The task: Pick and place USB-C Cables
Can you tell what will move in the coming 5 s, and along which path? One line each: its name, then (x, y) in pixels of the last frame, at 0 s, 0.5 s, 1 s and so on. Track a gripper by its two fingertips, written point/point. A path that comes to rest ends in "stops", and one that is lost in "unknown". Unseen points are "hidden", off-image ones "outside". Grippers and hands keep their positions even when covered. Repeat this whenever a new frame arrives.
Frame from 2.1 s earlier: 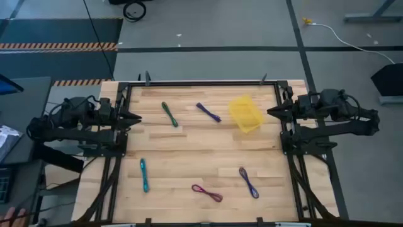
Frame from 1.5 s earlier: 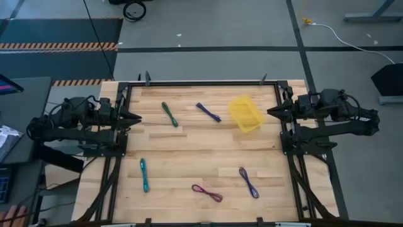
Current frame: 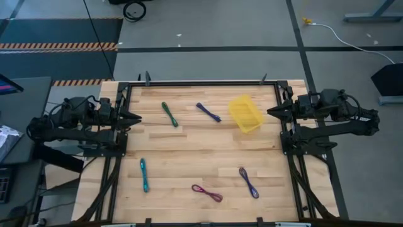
robot's left gripper: (142, 118)/(142, 120) (142, 118)/(142, 120) (142, 118)/(142, 120) (142, 117)/(141, 120) (141, 115)/(140, 118) (136, 111)/(136, 114) (155, 118)/(154, 120) (172, 121)/(173, 123) (178, 126)/(178, 128) (177, 113)/(178, 115) (177, 112)/(177, 115)
robot's right gripper: (267, 113)/(266, 111) (267, 113)/(266, 111) (267, 113)/(266, 111) (267, 113)/(267, 111) (268, 110)/(268, 108) (269, 109)/(269, 107) (274, 100)/(273, 98) (235, 118)/(235, 111) (211, 121)/(212, 112) (208, 116)/(209, 108) (208, 107)/(210, 100)

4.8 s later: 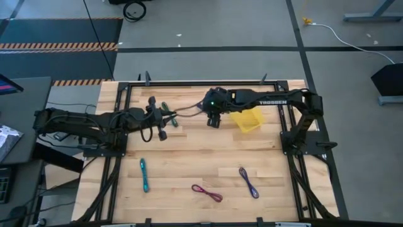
robot's right gripper: (207, 112)/(209, 105) (208, 105)/(211, 98) (208, 108)/(211, 101) (208, 108)/(211, 101) (209, 110)/(211, 104) (210, 114)/(213, 108) (214, 119)/(216, 113) (213, 119)/(215, 114) (213, 117)/(213, 116) (214, 107)/(214, 107) (247, 107)/(247, 107)

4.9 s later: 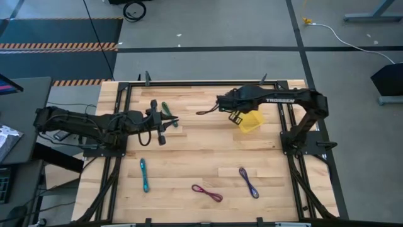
blue looped cable: (249, 183) (249, 183) (249, 183) (249, 183) (249, 183) (249, 183) (249, 183) (249, 182) (250, 171) (249, 146) (249, 120)
robot's left gripper: (178, 118)/(179, 120) (179, 127)/(179, 129) (178, 132)/(178, 134) (178, 132)/(178, 134) (178, 132)/(178, 135) (178, 132)/(178, 135) (177, 134)/(178, 136) stops
robot's right gripper: (245, 105)/(245, 105) (250, 116)/(250, 116) (249, 121)/(251, 119) (248, 124)/(254, 117) (254, 155)/(260, 148) (240, 178)/(246, 171) (249, 185)/(254, 178) (248, 185)/(251, 180) (250, 171)/(250, 171) (251, 129)/(251, 129) (249, 110)/(249, 110)

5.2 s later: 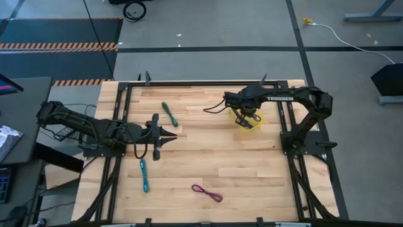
green bundled cable: (170, 114) (170, 114) (170, 114) (170, 114) (170, 114) hidden hidden hidden (200, 107) (213, 116) (218, 123)
robot's left gripper: (177, 136)/(177, 138) (173, 128)/(174, 131) (171, 127)/(172, 129) (166, 115)/(167, 117) (165, 111)/(164, 118) (171, 108)/(167, 115) (172, 110)/(168, 116) (177, 110)/(177, 111) (192, 104)/(192, 105) (210, 115)/(210, 116) (219, 123)/(219, 124)
robot's right gripper: (248, 112)/(248, 111) (240, 109)/(244, 102) (225, 135)/(226, 127) (227, 167)/(225, 158) (230, 176)/(228, 167) (231, 176)/(228, 167) (230, 175)/(228, 166) (230, 175)/(228, 165) (236, 157)/(237, 148) (234, 150)/(237, 141) (236, 143)/(239, 133)

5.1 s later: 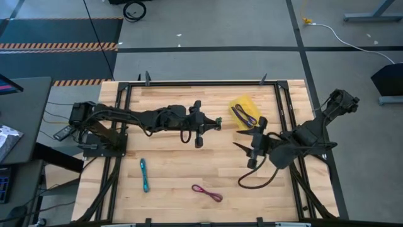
green bundled cable: (219, 124) (218, 131) (222, 135) (235, 127) (245, 112) (246, 111) (244, 115) stops
robot's left gripper: (219, 123)/(219, 125) (219, 131)/(219, 133) (219, 137)/(220, 139) (206, 128)/(208, 136) (205, 145)/(206, 153) (202, 158)/(202, 167) (201, 159)/(201, 168) (193, 154)/(194, 162) (179, 153)/(181, 161) (170, 163)/(171, 171) (175, 160)/(176, 166)
robot's right gripper: (233, 142)/(236, 131) (219, 139)/(223, 127) (218, 138)/(219, 131) (233, 123)/(234, 122) (242, 107)/(243, 106) (244, 104)/(245, 103) (241, 111)/(244, 106) (240, 113)/(243, 107) (233, 146)/(234, 139) (228, 182)/(226, 174) (224, 200)/(221, 192)

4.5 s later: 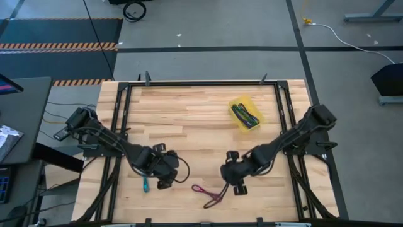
magenta looped cable: (207, 193) (207, 193) (207, 193) (207, 193) (207, 192) (209, 186) (224, 158) (238, 129) (246, 117) hidden (247, 115)
robot's left gripper: (170, 163)/(171, 171) (175, 160)/(176, 166) (181, 166)/(181, 173) (181, 166)/(181, 173) (181, 167)/(181, 174) (181, 167)/(181, 174) (182, 167)/(181, 174) (177, 174)/(176, 181) (168, 181)/(166, 188) (162, 177)/(160, 184) (147, 171)/(146, 178)
robot's right gripper: (228, 182)/(226, 174) (224, 200)/(221, 192) (221, 205)/(220, 198) (215, 199)/(215, 191) (215, 198)/(215, 191) (217, 190)/(217, 190) (234, 140)/(234, 140) (254, 120)/(254, 119) (256, 119)/(256, 118) (252, 119)/(255, 115) (248, 119)/(252, 113)

